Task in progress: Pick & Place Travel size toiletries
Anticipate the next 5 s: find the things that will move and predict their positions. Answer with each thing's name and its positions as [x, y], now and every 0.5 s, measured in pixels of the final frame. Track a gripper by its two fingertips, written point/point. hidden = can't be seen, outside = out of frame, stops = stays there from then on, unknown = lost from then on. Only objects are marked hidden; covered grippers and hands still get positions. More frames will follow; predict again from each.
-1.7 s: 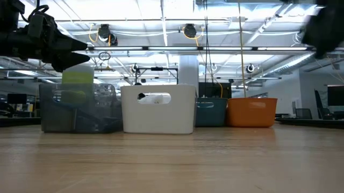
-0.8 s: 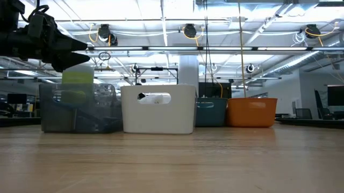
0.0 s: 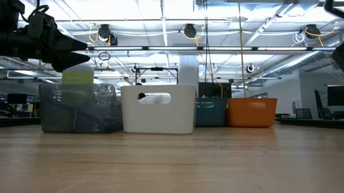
slim clear toiletry packet: hidden [329, 81] [243, 70] [206, 66] [239, 83] hidden hidden hidden hidden hidden hidden
robot's right gripper: outside outside [228, 64]/[228, 66] [199, 58]/[200, 58] [239, 86]/[240, 86] [244, 100]/[248, 99] [233, 71]/[236, 77] [293, 8]/[288, 35] outside outside outside

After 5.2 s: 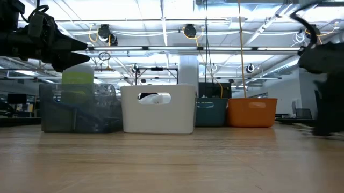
slim clear toiletry packet: [319, 132] [268, 122] [218, 73] hidden hidden hidden hidden hidden hidden hidden hidden
robot's right gripper: [325, 134]/[329, 135] [264, 118]/[266, 119] [215, 74]/[217, 75] [242, 89]/[244, 89] [244, 95]/[249, 96] [220, 56]/[223, 62] outside/[271, 17] outside outside outside outside

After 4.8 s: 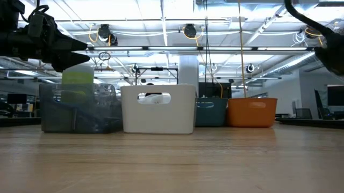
clear packet with dark toiletry: hidden hidden hidden hidden hidden hidden hidden hidden [324, 146] [232, 68] [226, 62]
robot's right gripper: outside [318, 63]/[320, 66] [251, 76]/[253, 77] [241, 86]/[244, 86] [236, 86]/[246, 87] outside/[212, 21] outside/[305, 41] outside/[343, 127] outside/[339, 150] [219, 66]/[217, 68] [218, 58]/[219, 59]

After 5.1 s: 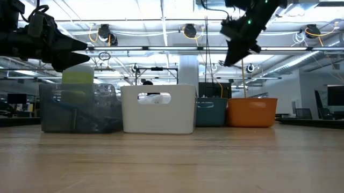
clear packet with dark toiletry: [230, 65] [242, 90] hidden hidden hidden hidden hidden hidden hidden hidden hidden
robot's right gripper: [225, 63]/[226, 64] [238, 84]/[241, 84] [239, 79]/[246, 83] [261, 49]/[264, 57] [260, 46]/[261, 54] [259, 61]/[260, 65] [259, 65]/[260, 68] stops

